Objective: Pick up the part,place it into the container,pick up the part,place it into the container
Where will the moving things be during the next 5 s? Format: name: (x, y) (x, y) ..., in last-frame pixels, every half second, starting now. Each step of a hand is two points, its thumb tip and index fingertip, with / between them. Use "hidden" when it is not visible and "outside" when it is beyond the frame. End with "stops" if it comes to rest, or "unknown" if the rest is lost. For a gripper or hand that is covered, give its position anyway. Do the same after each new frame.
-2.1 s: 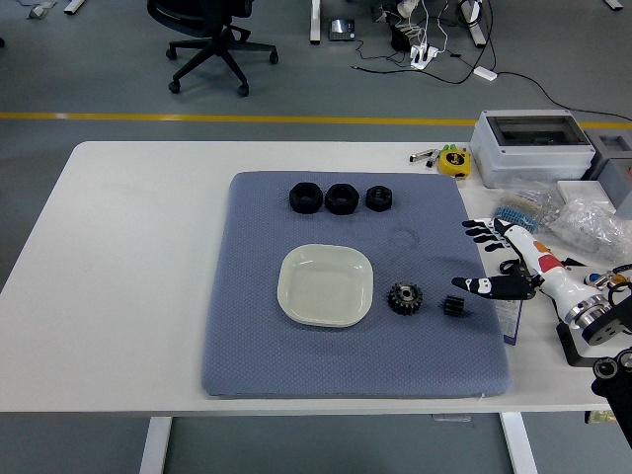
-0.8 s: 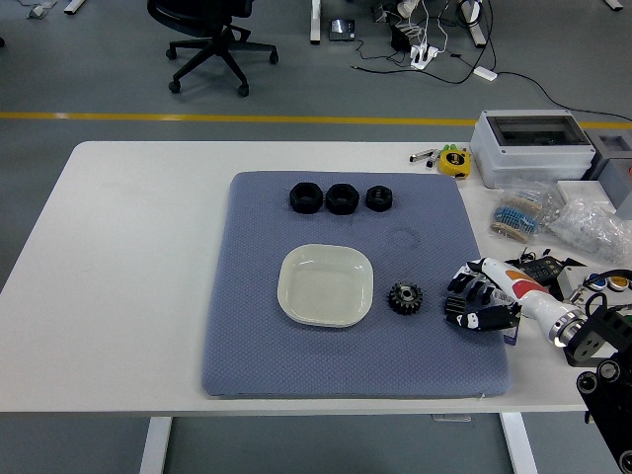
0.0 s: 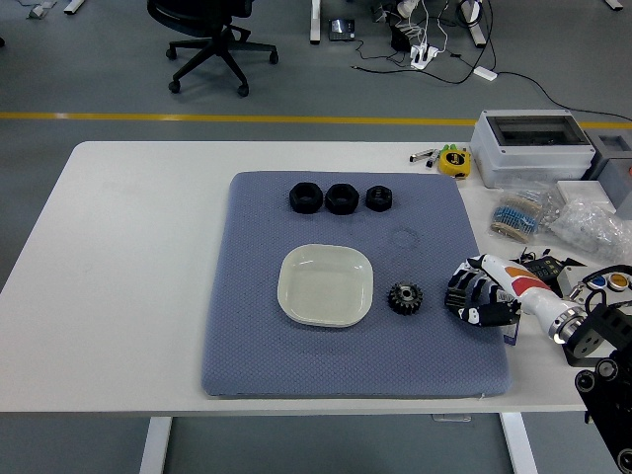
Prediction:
small black gear: (455, 298) (458, 296) (458, 296) (459, 296) (462, 295) (462, 295) (459, 299) (458, 294) (437, 278) (393, 261) (336, 270)
five-fingered robot hand: (449, 308)/(449, 289) (451, 300)/(451, 275) (448, 304)/(449, 274) (443, 311)/(445, 275) (445, 311)/(447, 283) (446, 310)/(452, 285) (449, 308)/(455, 289) (443, 297)/(460, 286) (421, 282)/(439, 270) (377, 267)/(394, 253) (319, 280)/(333, 255)

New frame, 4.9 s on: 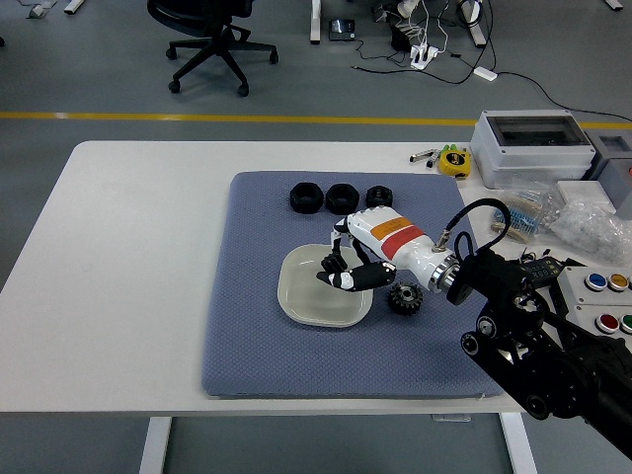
small black gear: (334, 265) (345, 293) stops
large black gear: (405, 298) (405, 298) (405, 298) (405, 298) (405, 298) (407, 298) (404, 294) (392, 275) (365, 257) (338, 254) (323, 261)
five-fingered robot hand: (318, 276)/(336, 256) (323, 300)/(321, 250) (350, 290)/(349, 228) (376, 312)/(371, 260) (390, 320)/(392, 277) (394, 318)/(404, 280) (392, 312)/(400, 277) (379, 294)/(387, 259) (352, 275)/(360, 240) (326, 273)/(333, 236) (313, 280)/(319, 243)

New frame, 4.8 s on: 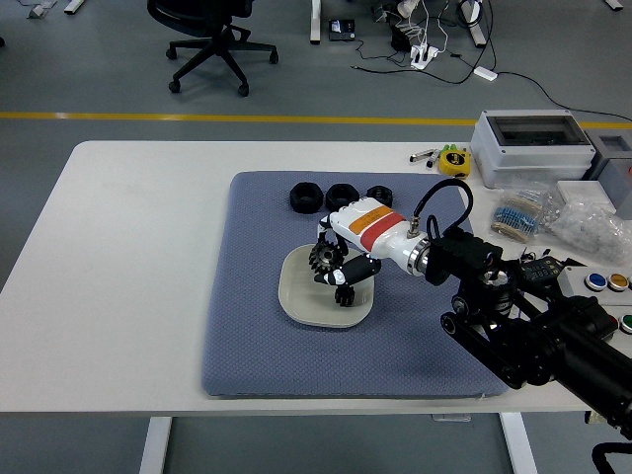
large black gear: (326, 259) (320, 264) (322, 270) (319, 281) (317, 286) stops
five-fingered robot hand: (315, 278)/(321, 241) (309, 283)/(315, 246) (312, 290)/(317, 252) (313, 296)/(306, 251) (313, 298)/(294, 240) (326, 255)/(315, 199) (363, 207)/(374, 166) (408, 206)/(440, 183) (437, 221)/(469, 214) (463, 226)/(490, 231) (477, 229)/(491, 237)

